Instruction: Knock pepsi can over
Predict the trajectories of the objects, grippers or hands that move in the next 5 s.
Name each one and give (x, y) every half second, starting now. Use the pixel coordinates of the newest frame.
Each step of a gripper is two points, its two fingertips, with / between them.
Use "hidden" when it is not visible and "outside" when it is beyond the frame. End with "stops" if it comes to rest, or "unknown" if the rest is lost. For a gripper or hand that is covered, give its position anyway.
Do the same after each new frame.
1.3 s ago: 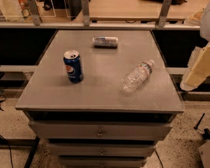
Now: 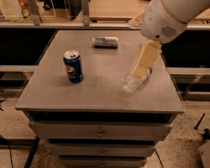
robot gripper: (134, 79)/(129, 25) (107, 82)/(102, 32) (92, 83)/(89, 37) (87, 82)/(85, 39) (86, 78)/(88, 36) (86, 75)/(90, 34) (85, 75)/(88, 37) (82, 77)/(85, 40) (77, 79)/(80, 43) (75, 80)/(78, 45) (74, 81)/(76, 47)

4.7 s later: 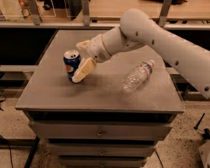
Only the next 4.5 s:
blue pepsi can: (73, 67) (73, 67) (73, 66) (72, 65) (69, 60) (70, 62) (70, 63) (72, 63) (79, 60) (81, 62)
robot gripper: (74, 80)/(77, 45) (73, 79)/(75, 49) (69, 73)/(73, 53) (67, 72)/(71, 53) (65, 68)/(67, 49) (67, 70)/(67, 51) (68, 73)/(68, 54) (71, 73)/(70, 55) (77, 70)/(75, 52) (80, 72)/(78, 54)

